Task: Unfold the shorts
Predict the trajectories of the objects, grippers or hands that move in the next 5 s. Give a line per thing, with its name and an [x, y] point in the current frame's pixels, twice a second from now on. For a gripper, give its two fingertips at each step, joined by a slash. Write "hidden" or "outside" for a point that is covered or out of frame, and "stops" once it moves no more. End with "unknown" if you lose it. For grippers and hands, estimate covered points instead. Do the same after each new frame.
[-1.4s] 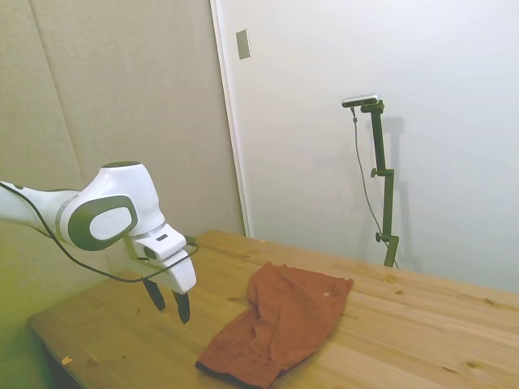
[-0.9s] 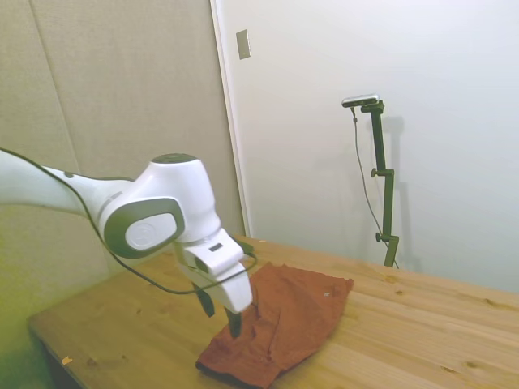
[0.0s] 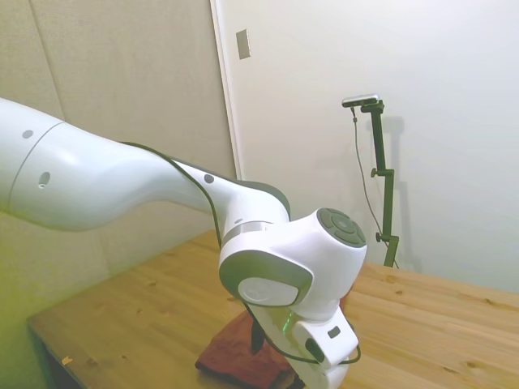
rust-orange shorts: [278, 322] [278, 322] [278, 322] [274, 322] [264, 319] [256, 317] stops
gripper: outside/[257, 353] [273, 379]/[250, 349] [269, 371]/[256, 354] [248, 318]/[247, 317] [216, 280]/[216, 280] [190, 274]/[190, 274] [205, 272]/[193, 266] [296, 268]/[277, 255] [317, 285]/[307, 271] [317, 286]/[307, 273] [313, 290]/[303, 278]

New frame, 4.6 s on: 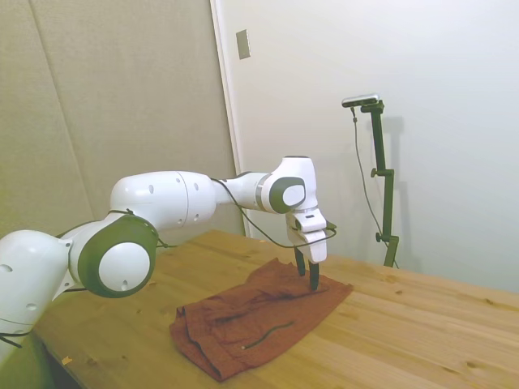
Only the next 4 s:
gripper: [315, 286]/[304, 273] [313, 290]/[303, 279] [311, 289]/[306, 282] [300, 269]/[299, 267] [263, 240]/[263, 240] [240, 249]/[240, 249] [234, 243]/[230, 241] [242, 223]/[230, 219] [246, 210]/[229, 206]

